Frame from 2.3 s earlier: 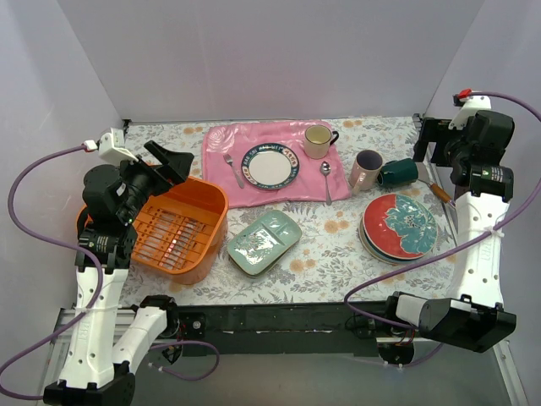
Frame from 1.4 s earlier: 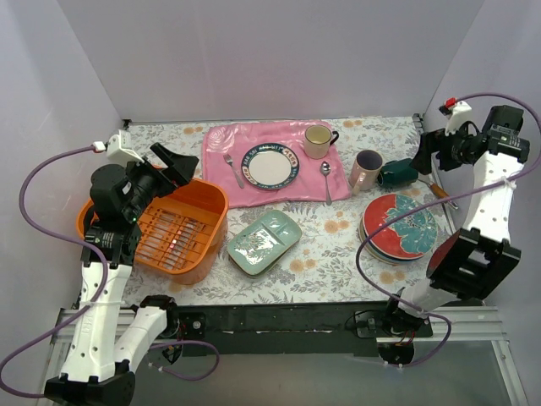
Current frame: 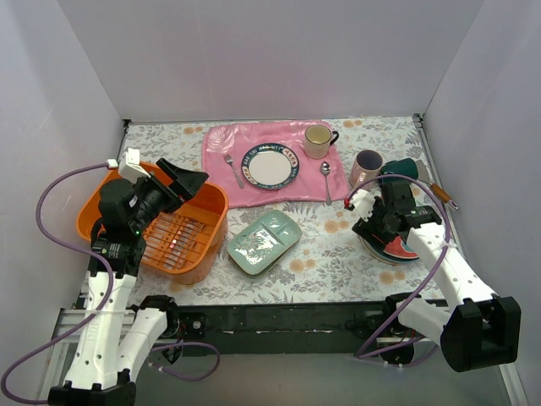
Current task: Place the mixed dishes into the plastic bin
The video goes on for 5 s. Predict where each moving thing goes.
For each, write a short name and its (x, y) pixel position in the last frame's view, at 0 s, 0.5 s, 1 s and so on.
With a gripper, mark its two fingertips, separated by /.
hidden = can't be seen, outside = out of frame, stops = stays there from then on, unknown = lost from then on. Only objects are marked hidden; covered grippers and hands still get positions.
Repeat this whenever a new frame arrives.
red and teal floral plate: (400, 226) (400, 226) (401, 225) (402, 224) (406, 220) (409, 214) (409, 213) (405, 216) (396, 210) (382, 210) (366, 215)
robot's left gripper: (188, 187)/(207, 173) (188, 187)/(207, 174) (188, 189)/(206, 175) (188, 189)/(206, 176) (188, 190)/(206, 176) (188, 190)/(206, 176) (191, 188)/(207, 174) (213, 187)/(220, 166) (253, 197)/(262, 174) (290, 204)/(306, 181) (311, 226)/(332, 206)
robot's right gripper: (373, 242)/(385, 225) (376, 247)/(388, 230) (377, 247)/(389, 229) (380, 245)/(392, 226) (382, 244)/(393, 228) (388, 243)/(395, 232) (392, 242)/(395, 237) (397, 227)/(397, 227) (394, 223)/(394, 223) (383, 229)/(383, 229) (371, 235)/(371, 235)

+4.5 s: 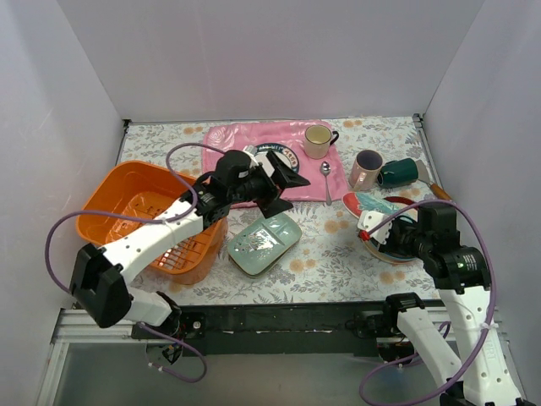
red and teal floral plate: (380, 211) (365, 215) (355, 217) (315, 191) (275, 166) (221, 165) (167, 166) (150, 185) (140, 204) (141, 209) (143, 213)
robot's left gripper: (292, 206)/(309, 183) (311, 226)/(332, 206) (321, 223)/(333, 213) (318, 212)/(320, 210) (250, 177)/(251, 175) (192, 179)/(194, 177) (149, 181)/(151, 179) (141, 195)/(143, 192) (127, 218)/(128, 216) (132, 222)/(132, 219) (131, 225)/(132, 217)
robot's right gripper: (382, 229)/(382, 229) (371, 235)/(371, 235) (365, 236)/(365, 236) (358, 243)/(360, 230) (351, 225)/(367, 192) (349, 213)/(371, 186) (350, 210)/(374, 185) (350, 209)/(374, 186) (350, 210)/(374, 186) (349, 213)/(372, 190) (348, 216)/(370, 193)

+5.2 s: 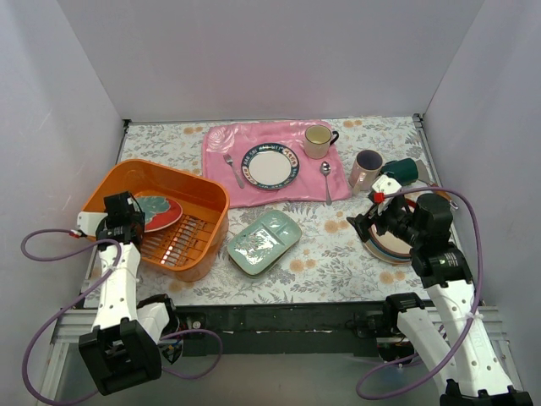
red and teal floral plate: (143, 214) (144, 213) (142, 217) (143, 222) (144, 222) stops
robot's left gripper: (134, 232)/(135, 220) (137, 233)/(139, 214) (139, 242)/(143, 215) (145, 251)/(150, 221) (146, 250)/(150, 221) (147, 246)/(153, 219) (149, 231)/(154, 202) (153, 216)/(158, 184) (163, 195)/(172, 164) (184, 183)/(198, 162) (200, 185)/(213, 167)
robot's right gripper: (348, 216)/(370, 193) (347, 216)/(370, 193) (347, 217)/(369, 195) (347, 217)/(370, 195) (347, 216)/(370, 194) (347, 216)/(370, 194) (347, 215)/(370, 193) (347, 215)/(370, 193) (350, 213)/(373, 193) (358, 221)/(381, 205) (370, 235)/(387, 221)

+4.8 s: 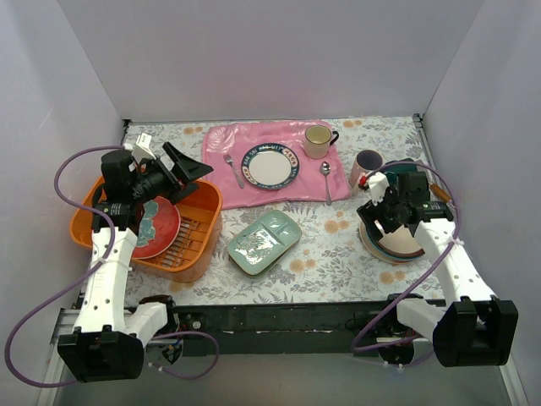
cream plate with dark red rim: (398, 229) (398, 229) (400, 228) (403, 226) (407, 220) (409, 218) (407, 218) (405, 220) (396, 219) (386, 217) (377, 217)
robot's left gripper: (198, 185)/(212, 168) (203, 185)/(216, 168) (204, 186)/(217, 169) (204, 186)/(216, 169) (204, 185)/(216, 168) (204, 184)/(215, 167) (204, 181)/(214, 163) (205, 181)/(215, 163) (211, 181)/(220, 163) (260, 197)/(275, 178) (309, 213)/(331, 193)
robot's right gripper: (368, 230)/(386, 216) (373, 244)/(387, 230) (375, 243)/(388, 230) (378, 244)/(390, 232) (382, 243)/(387, 236) (389, 238)/(389, 238) (394, 231)/(394, 231) (395, 231)/(395, 231) (392, 224)/(392, 224) (382, 233)/(382, 233) (374, 236)/(374, 236)

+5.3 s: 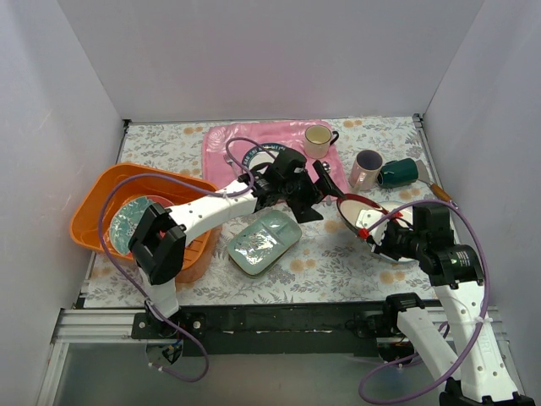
cream plate with dark red rim: (371, 217) (367, 216) (358, 214) (347, 211) (323, 207) (312, 197) (305, 191) (306, 189) (304, 186) (305, 184) (309, 184)
robot's left gripper: (323, 218)/(345, 198) (334, 224)/(349, 214) (341, 216)/(345, 214) (326, 210)/(331, 207) (300, 205)/(304, 203) (281, 187)/(285, 185) (278, 190)/(282, 189) (278, 188)/(282, 186) (277, 187)/(280, 185) (276, 184)/(280, 182) (260, 172)/(281, 165)
robot's right gripper: (370, 237)/(370, 237) (367, 238)/(367, 238) (365, 237)/(365, 237) (354, 239)/(362, 217) (346, 208)/(366, 182) (338, 193)/(360, 186) (328, 194)/(342, 199) (328, 195)/(335, 201) (328, 198)/(332, 202) (332, 196)/(332, 196) (336, 193)/(336, 193)

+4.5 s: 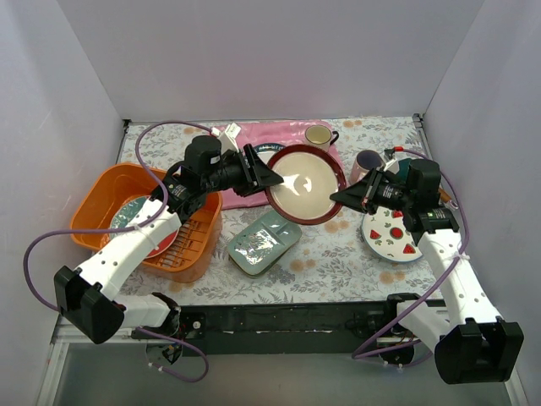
cream plate with dark red rim: (305, 184) (309, 183) (313, 182) (316, 182) (316, 183) (316, 183) (316, 185) (317, 189) (311, 192) (302, 187) (293, 181)
robot's left gripper: (275, 184)/(283, 180) (253, 163)/(277, 158) (296, 156)/(327, 172) (324, 192)/(341, 228) (322, 197)/(332, 232) (321, 196)/(327, 227) (318, 199)/(321, 212) (320, 206)/(320, 211) (316, 205)/(317, 210) (312, 202)/(313, 207) (299, 194)/(300, 199)
robot's right gripper: (333, 196)/(333, 196) (337, 193)/(337, 193) (339, 195)/(339, 195) (343, 198)/(343, 198) (342, 199)/(342, 199) (342, 199)/(342, 199) (342, 200)/(342, 200) (342, 203)/(343, 203) (339, 189)/(344, 201) (336, 186)/(345, 204) (338, 185)/(346, 200)

